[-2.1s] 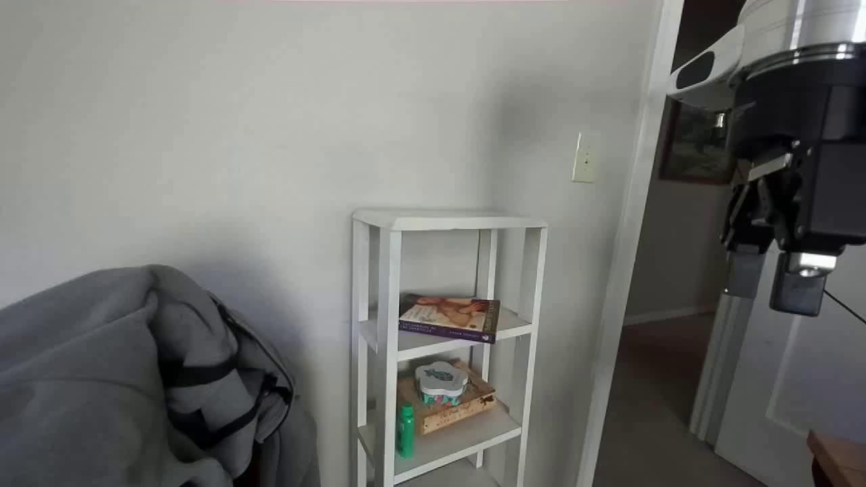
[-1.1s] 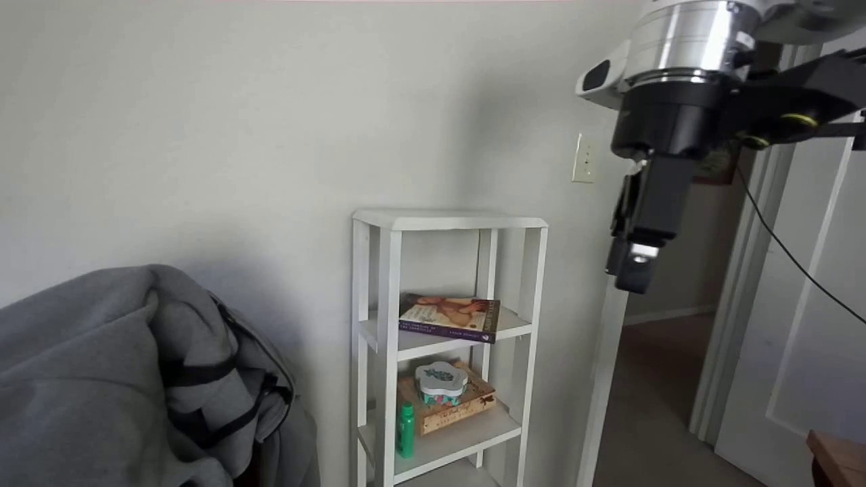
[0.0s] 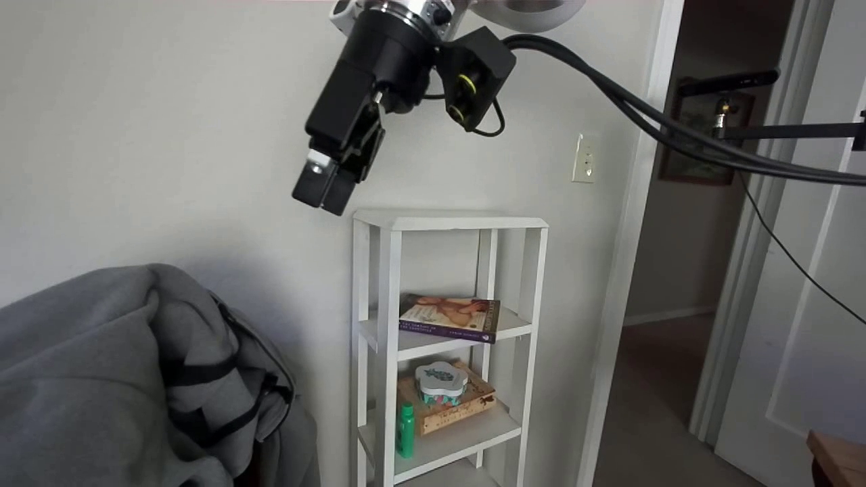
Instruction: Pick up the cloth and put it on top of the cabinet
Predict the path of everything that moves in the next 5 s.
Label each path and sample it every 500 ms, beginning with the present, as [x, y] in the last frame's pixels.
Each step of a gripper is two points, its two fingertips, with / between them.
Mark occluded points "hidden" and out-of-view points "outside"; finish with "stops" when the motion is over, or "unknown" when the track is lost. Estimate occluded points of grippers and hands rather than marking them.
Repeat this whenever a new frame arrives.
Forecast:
gray fleece jacket: [138, 390] [138, 390] [138, 390] [138, 390] [138, 390] [138, 392] [141, 348] [145, 267] [150, 187] [209, 155] [340, 146]
gripper: [334, 212]/[310, 206] [301, 226]/[270, 221] [290, 233]/[262, 235] [246, 271]/[226, 291] [210, 297]/[195, 325] [180, 345]/[172, 362] [147, 297]/[144, 300] [114, 115]/[109, 114] outside outside outside

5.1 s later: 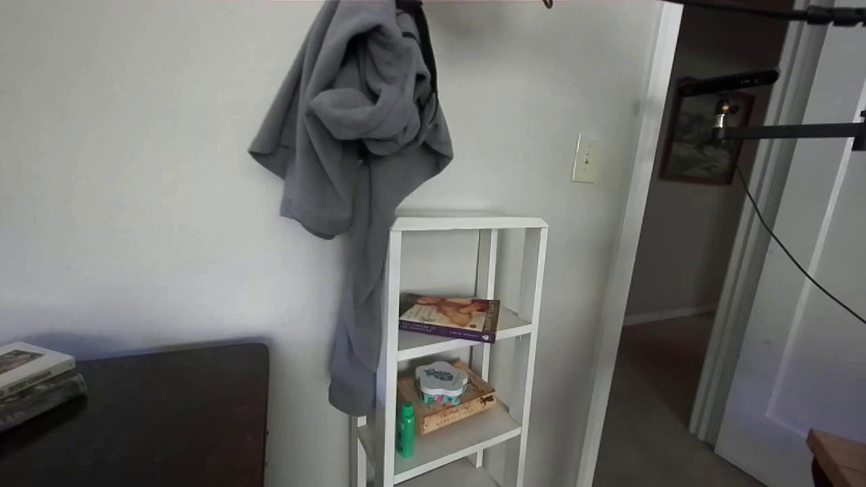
gray fleece jacket: [359, 145] [400, 164] [419, 186] [426, 190] [429, 192] [447, 199] [461, 203] [458, 205] [453, 204] stops
gripper: outside [467, 46]/[464, 45] [512, 92]/[508, 92] [526, 102]/[523, 103] [530, 109]/[526, 109] [558, 136]/[555, 137] [581, 168]/[578, 168] [569, 182]/[566, 183] [533, 178]/[530, 178] [517, 184]/[513, 184] [518, 185]/[512, 184]

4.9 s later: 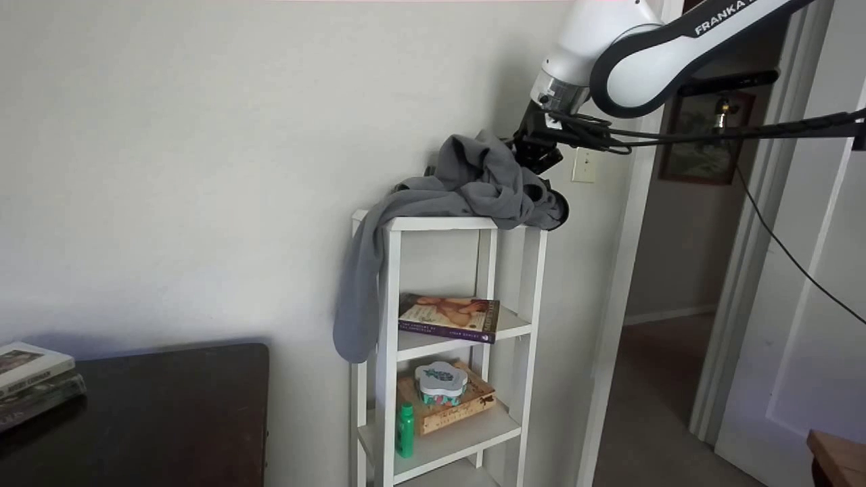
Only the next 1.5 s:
gripper: [516, 186]/[512, 185] [548, 147]/[521, 145] [618, 73]/[565, 76] [634, 33]/[578, 27]

